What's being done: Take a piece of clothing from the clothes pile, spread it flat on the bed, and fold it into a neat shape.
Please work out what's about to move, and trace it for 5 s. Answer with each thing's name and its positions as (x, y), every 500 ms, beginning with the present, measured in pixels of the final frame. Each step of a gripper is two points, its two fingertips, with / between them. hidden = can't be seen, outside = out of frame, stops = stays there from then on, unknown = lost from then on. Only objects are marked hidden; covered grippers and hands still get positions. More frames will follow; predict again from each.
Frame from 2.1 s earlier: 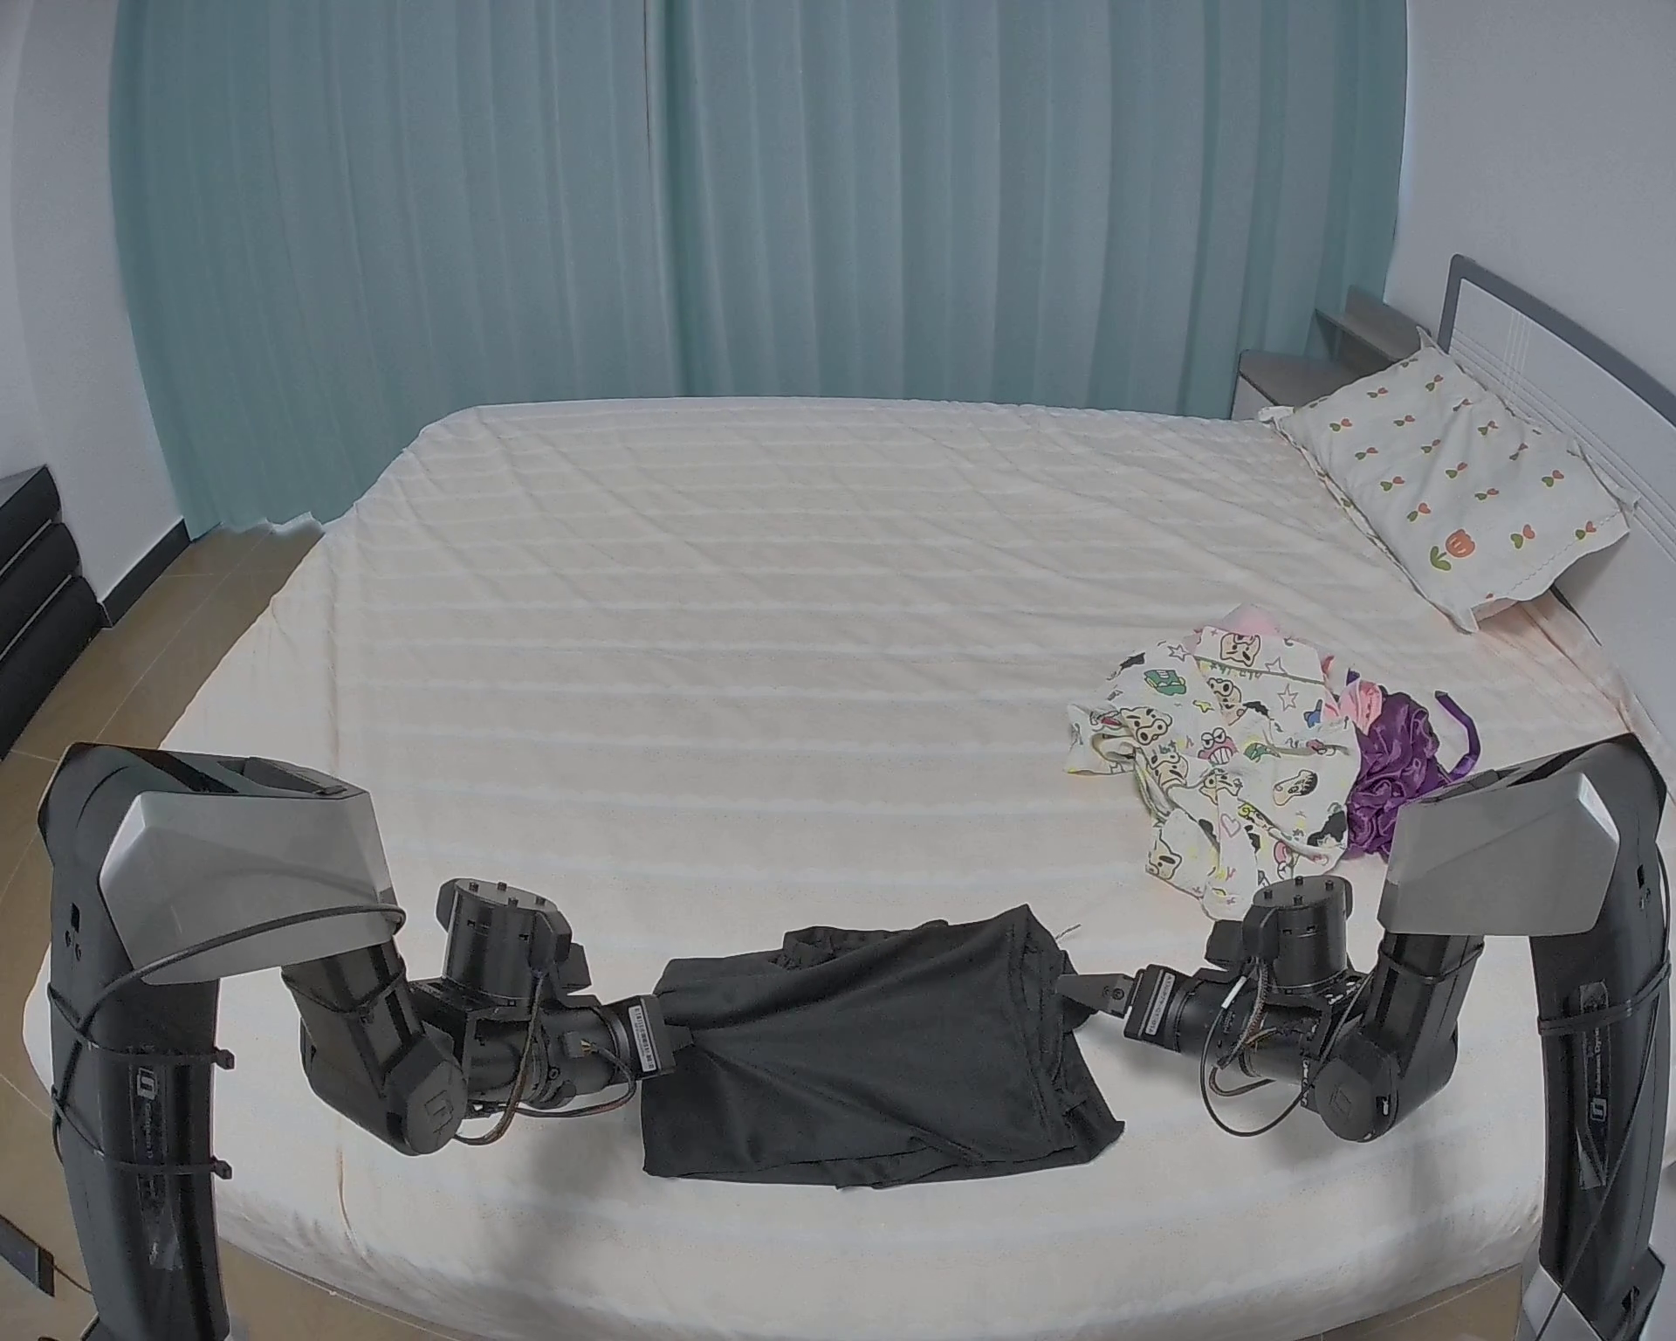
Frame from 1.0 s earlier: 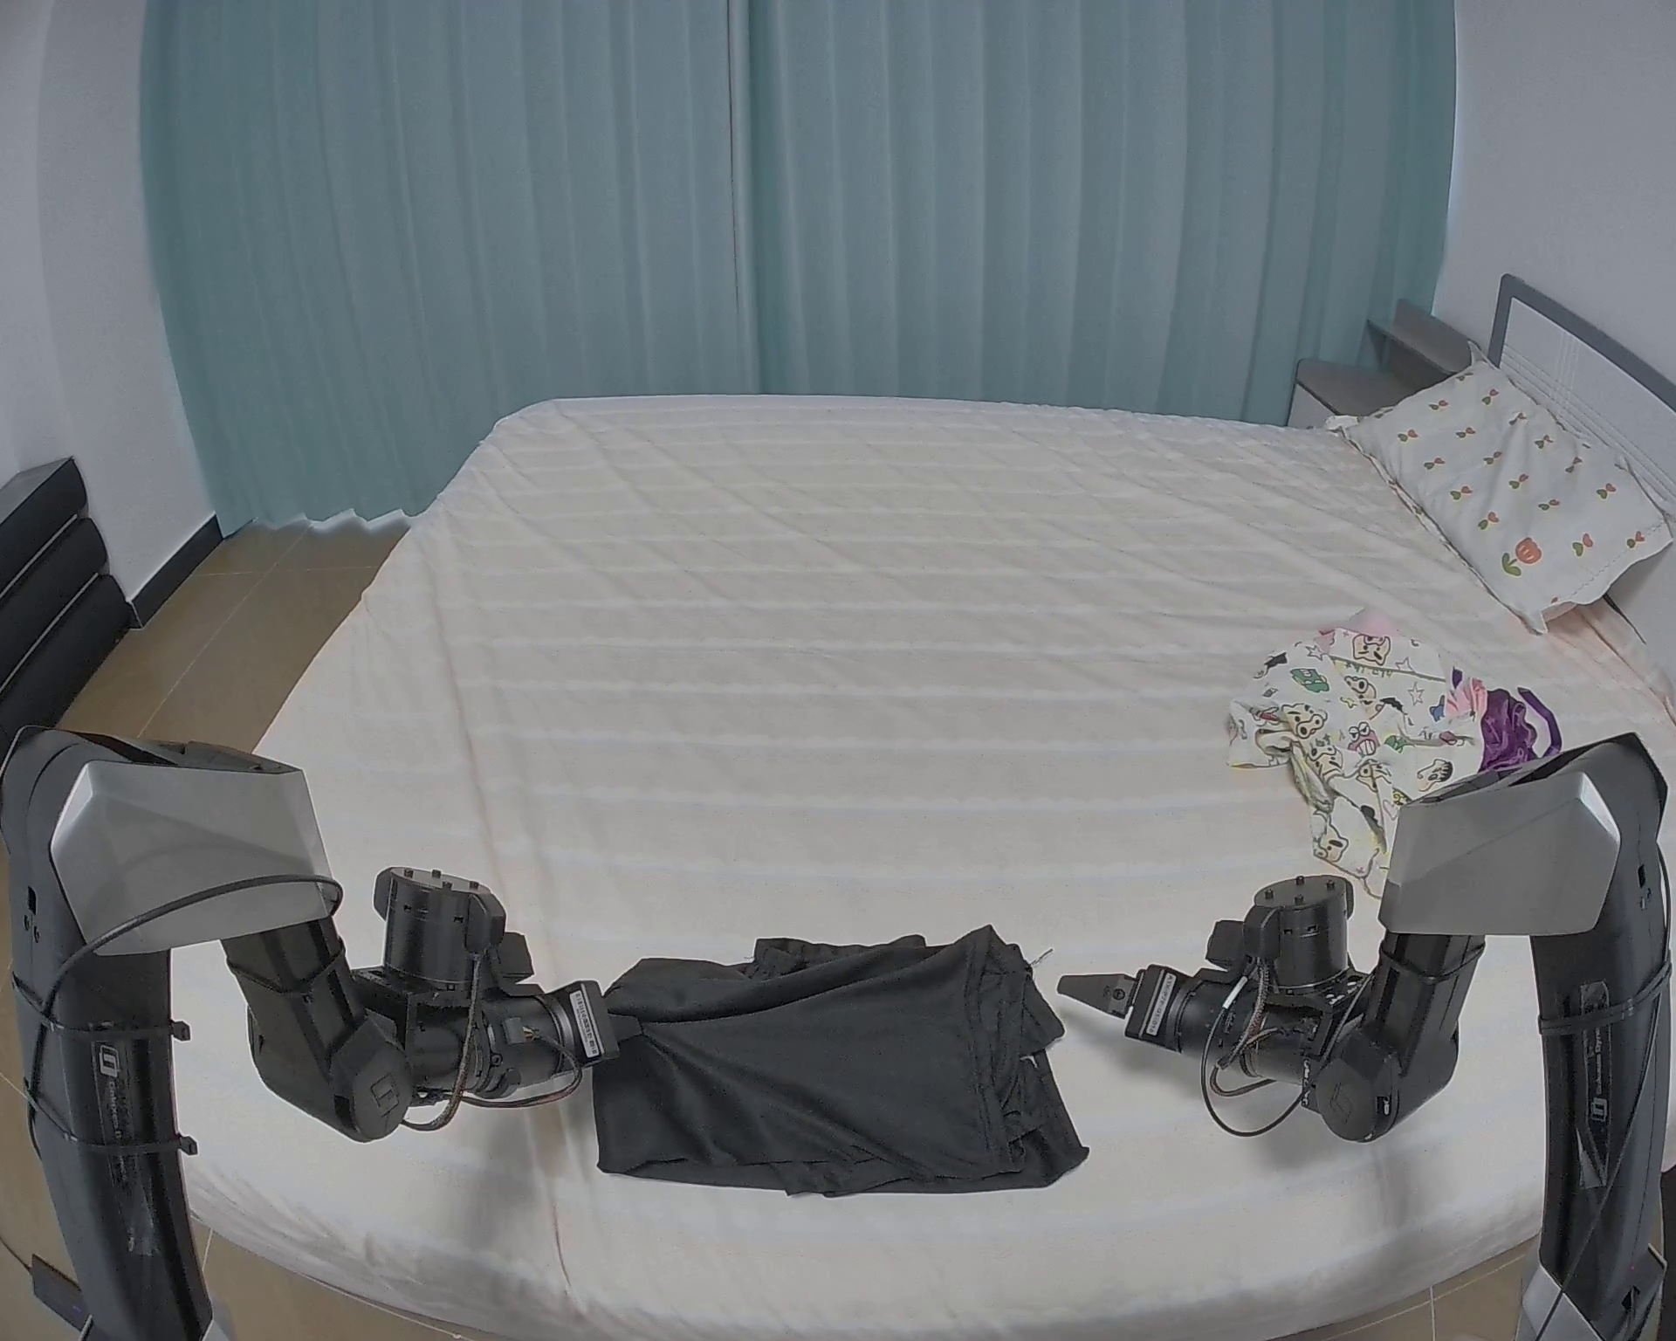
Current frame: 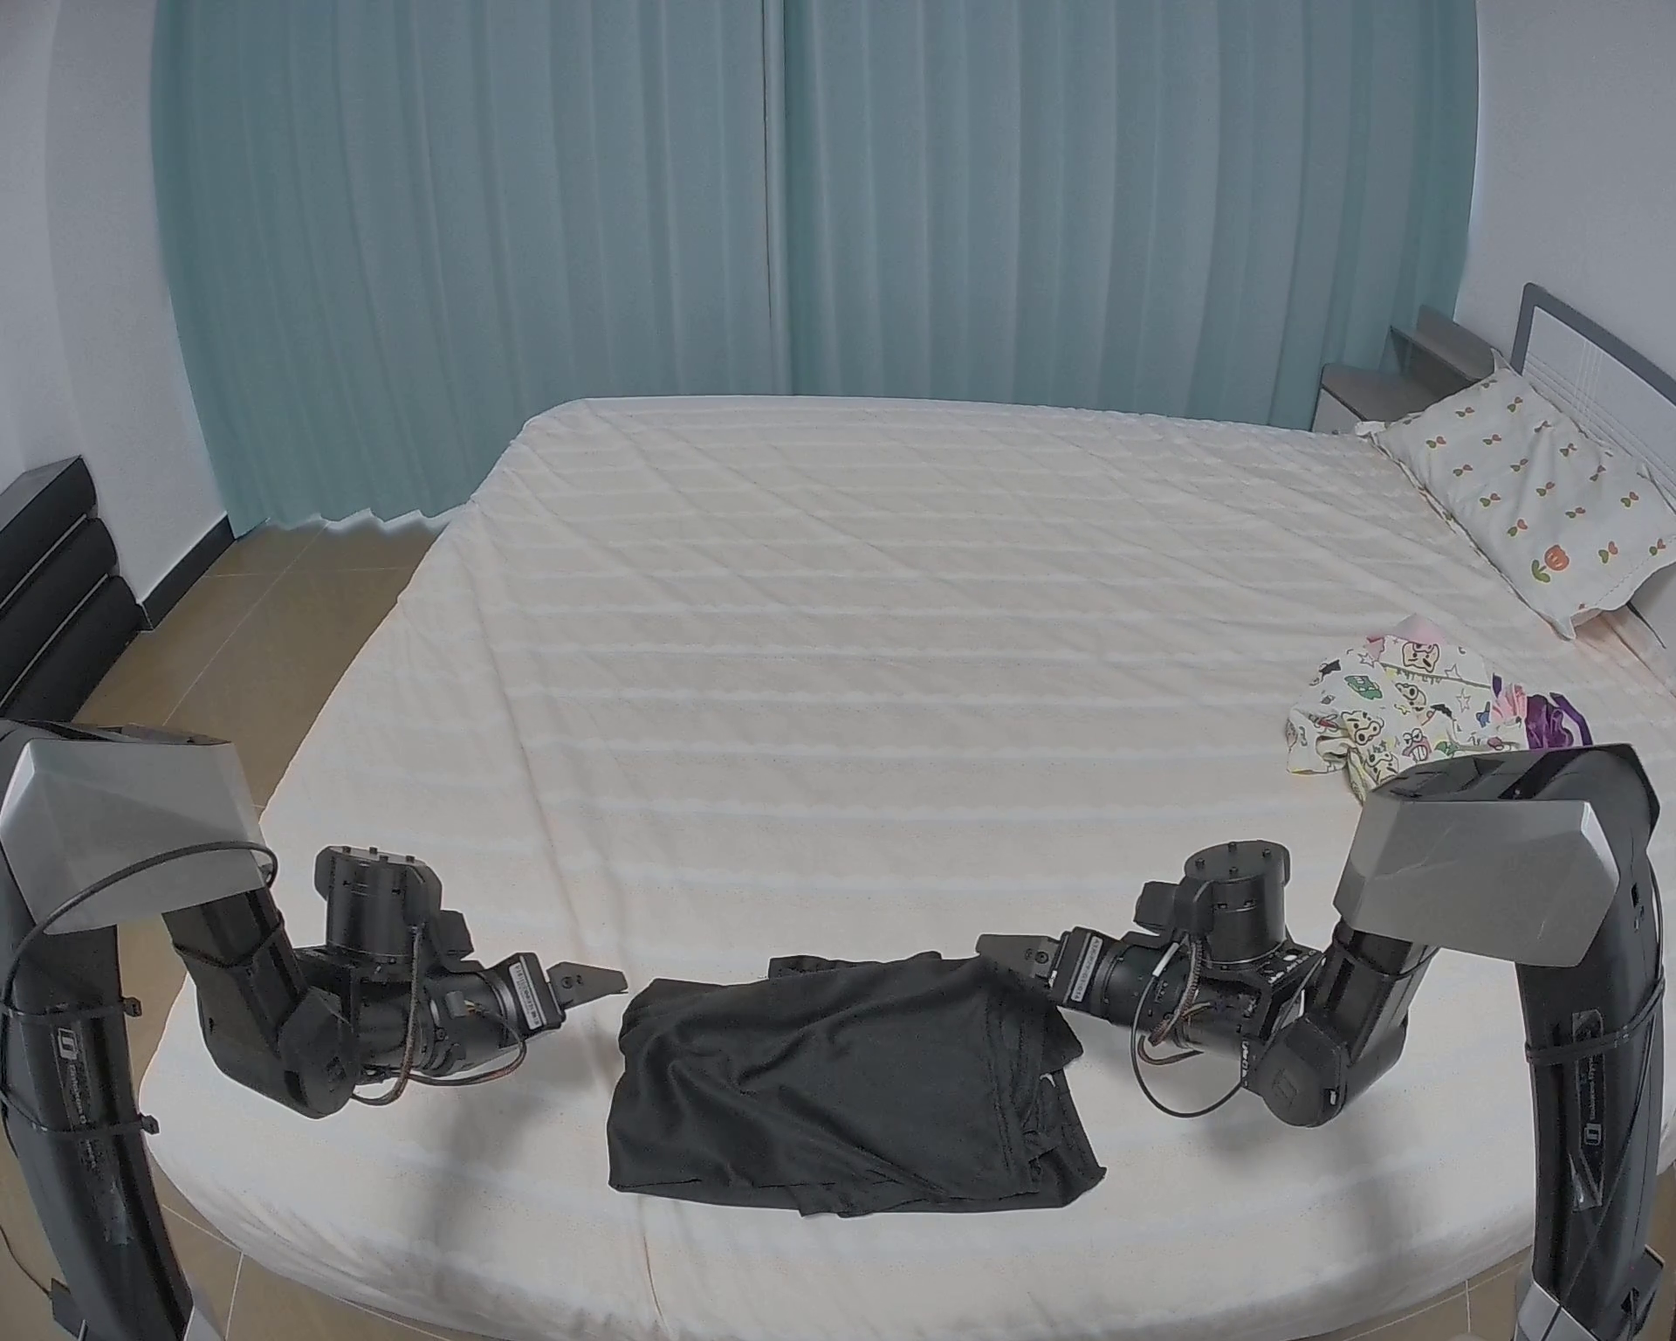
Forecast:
robot's left gripper: (538, 1023)/(624, 982) (485, 1046)/(563, 999) stops
robot's right gripper: (991, 935)/(1071, 966) (926, 924)/(1010, 955) (971, 933)/(979, 936) (1002, 920)/(1007, 922) (1004, 902)/(1030, 915) (998, 930)/(1085, 968) (959, 1084)/(1054, 1084) (957, 1127)/(1054, 1113) (1013, 1152)/(1018, 1150) (1055, 1150)/(1060, 1148) (1054, 1176)/(1082, 1165)

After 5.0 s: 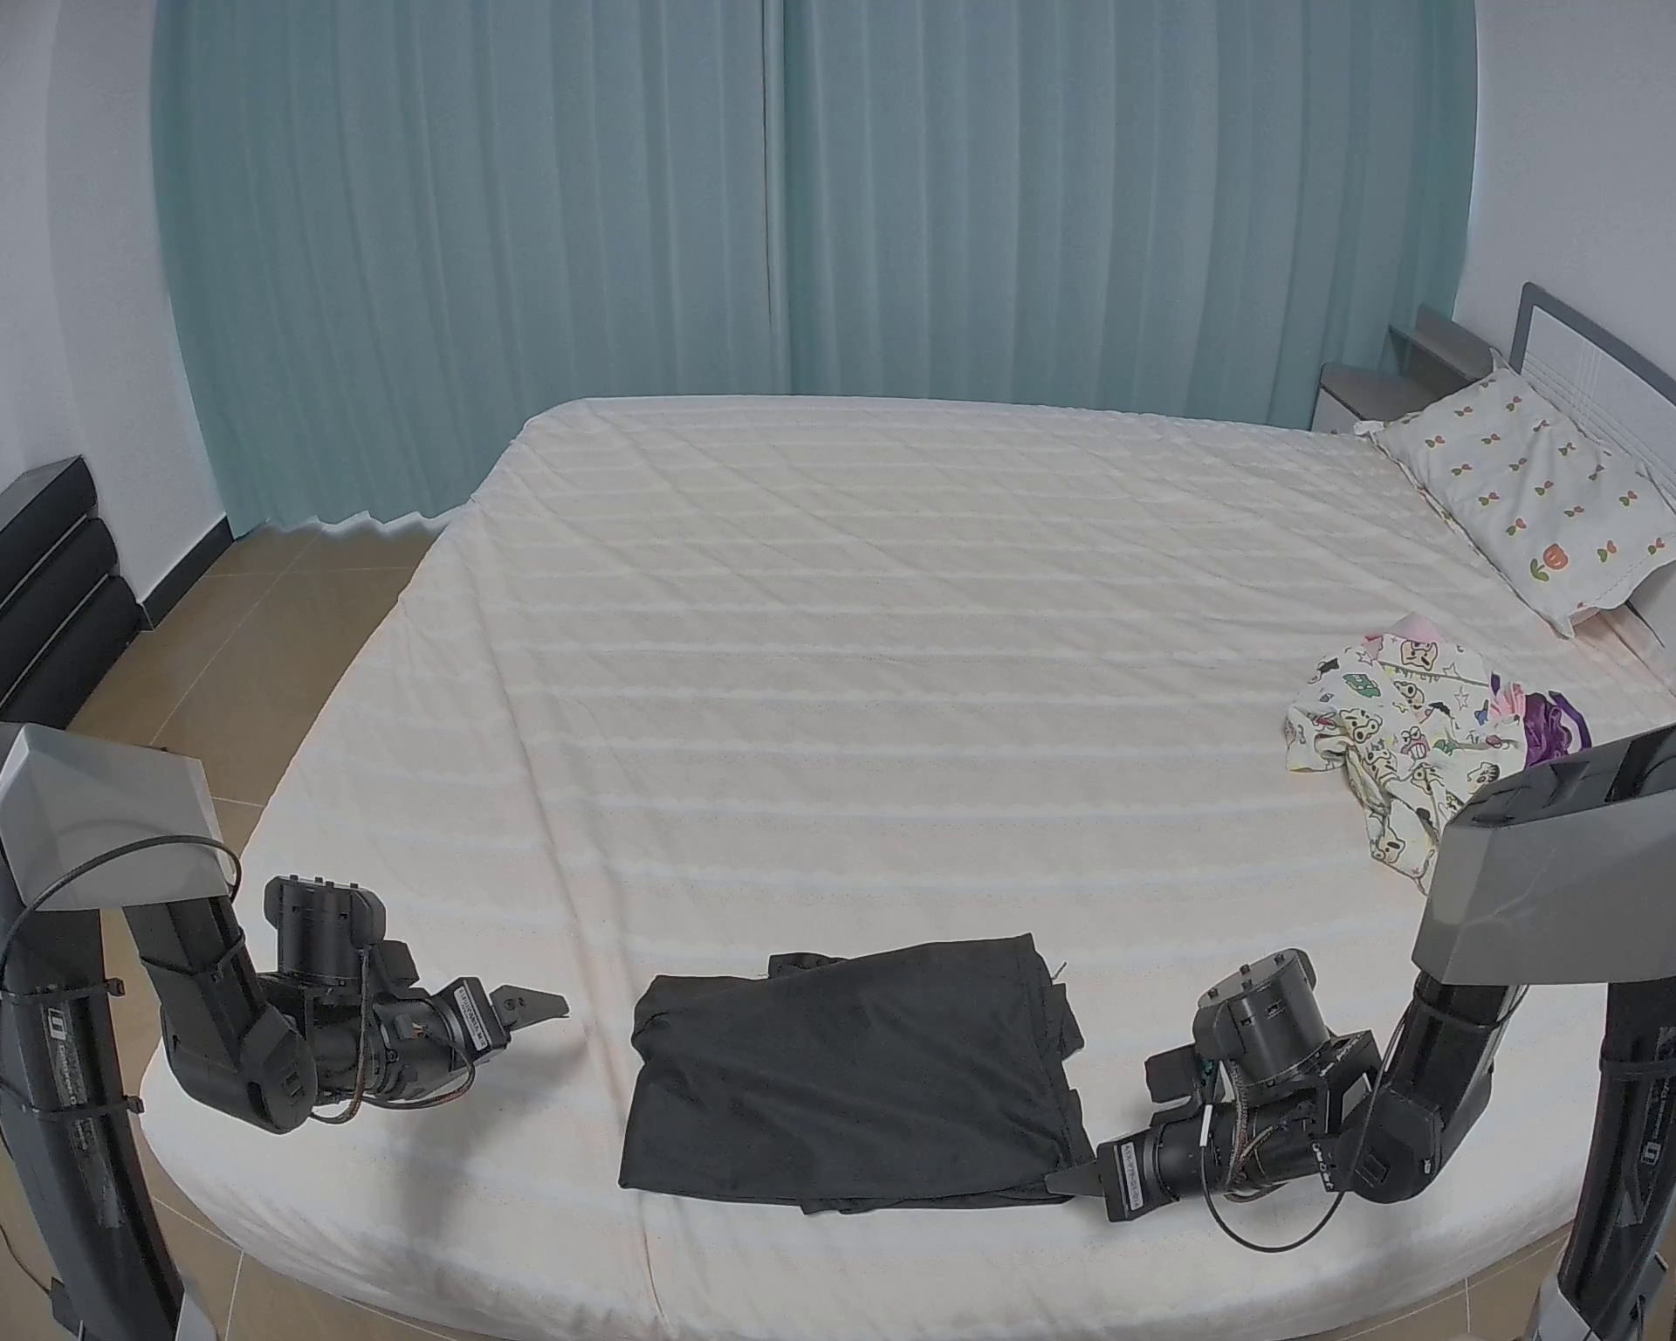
robot's left gripper: (483, 1052)/(561, 1004) (483, 1052)/(561, 1005) (484, 1052)/(561, 1002) (484, 1052)/(561, 1002) (484, 1053)/(561, 1002) (484, 1052)/(560, 1001) (468, 1011)/(544, 960) (372, 934)/(445, 882) (258, 1009)/(312, 972) (170, 1122)/(235, 1170) (41, 1090)/(163, 1150)
robot's right gripper: (1054, 1176)/(1082, 1165) (985, 1026)/(1080, 1025) (947, 947)/(1040, 969) (964, 940)/(1033, 958) (1028, 930)/(1033, 932) (1016, 910)/(1078, 935) (1086, 852)/(1174, 898) (1298, 794)/(1382, 835) (1532, 974)/(1590, 973) (1574, 1092)/(1642, 1058) (1591, 1109)/(1673, 1059)

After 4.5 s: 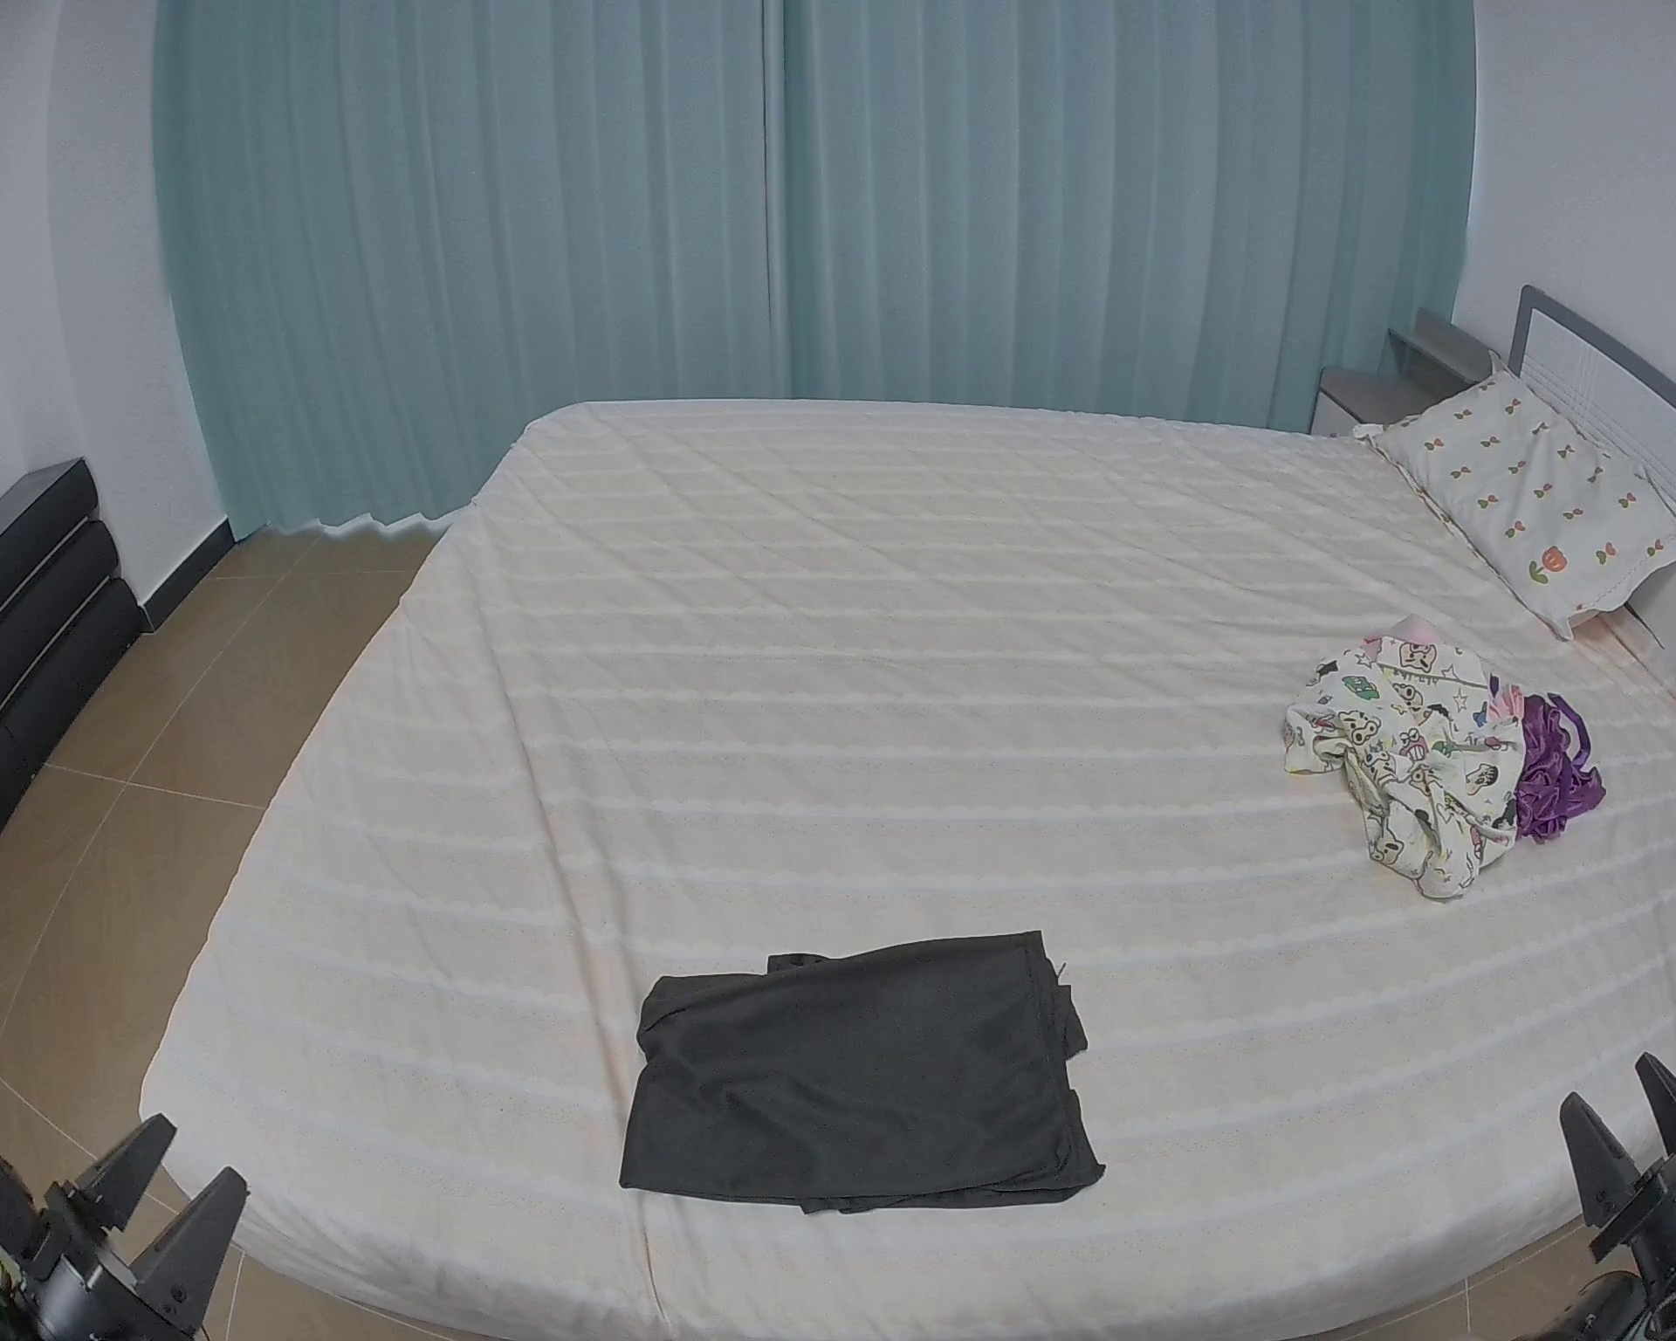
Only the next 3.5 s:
robot's left gripper: (170, 1122)/(235, 1170) (41, 1090)/(163, 1150) (48, 1109)/(161, 1153) (10, 1108)/(113, 1124) (83, 1117)/(203, 1182) stops
robot's right gripper: (1574, 1092)/(1642, 1058) (1591, 1109)/(1673, 1059) (1594, 1109)/outside (1621, 1087)/outside (1559, 1148)/(1657, 1062) (1565, 1140)/(1657, 1071) stops

